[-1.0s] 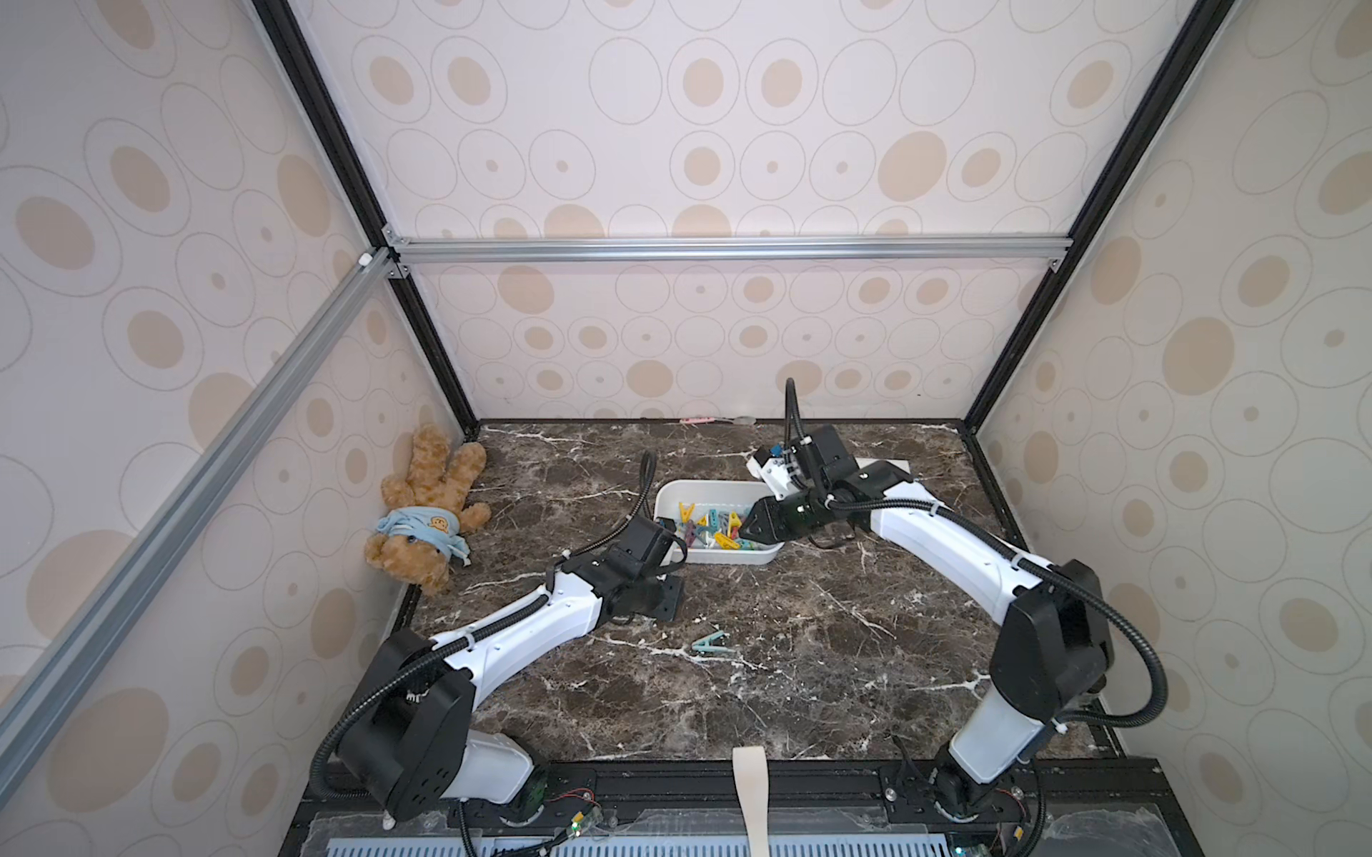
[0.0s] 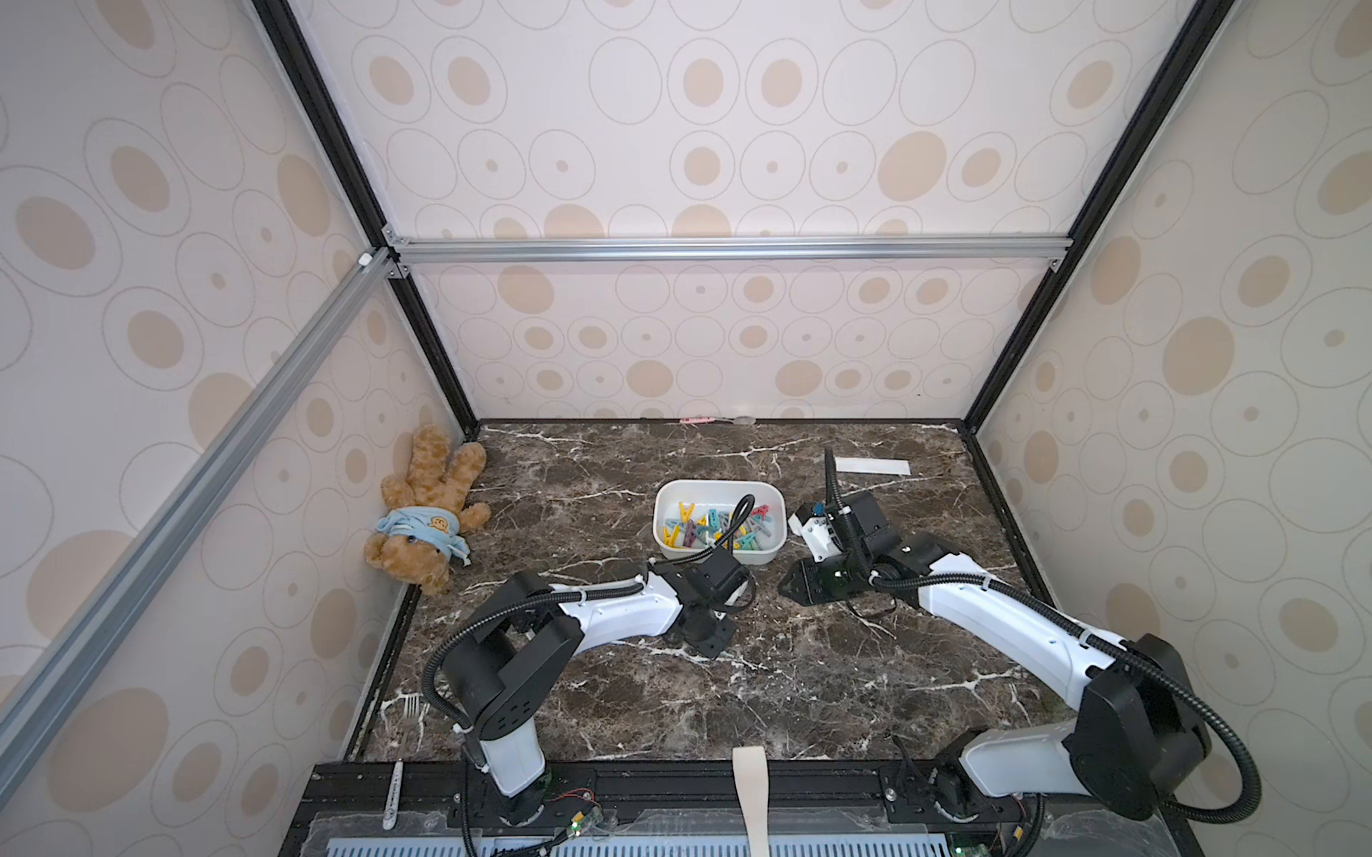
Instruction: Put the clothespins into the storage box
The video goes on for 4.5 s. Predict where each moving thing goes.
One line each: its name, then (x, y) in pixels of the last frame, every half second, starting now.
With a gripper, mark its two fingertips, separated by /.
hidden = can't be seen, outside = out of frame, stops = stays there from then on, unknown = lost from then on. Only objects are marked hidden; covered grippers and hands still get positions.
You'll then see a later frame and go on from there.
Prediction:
teal clothespin: (710, 643) (710, 643) (713, 618) hidden hidden (718, 516) stops
robot's left gripper: (707, 633)/(720, 643) (710, 635)/(714, 638) (709, 630)/(710, 631) (708, 512)/(710, 512) (711, 501)/(713, 501) (713, 494)/(719, 494) (675, 504)/(712, 507) (541, 487)/(599, 484) (514, 552)/(570, 548) (506, 543)/(561, 534)
robot's right gripper: (778, 587)/(789, 586) (778, 585)/(789, 584) (778, 583)/(789, 581) (776, 559)/(787, 557) (772, 558)/(783, 556) (775, 559)/(786, 557) (781, 556)/(809, 552) (857, 502)/(917, 490) (882, 550)/(937, 549) (876, 534)/(928, 533)

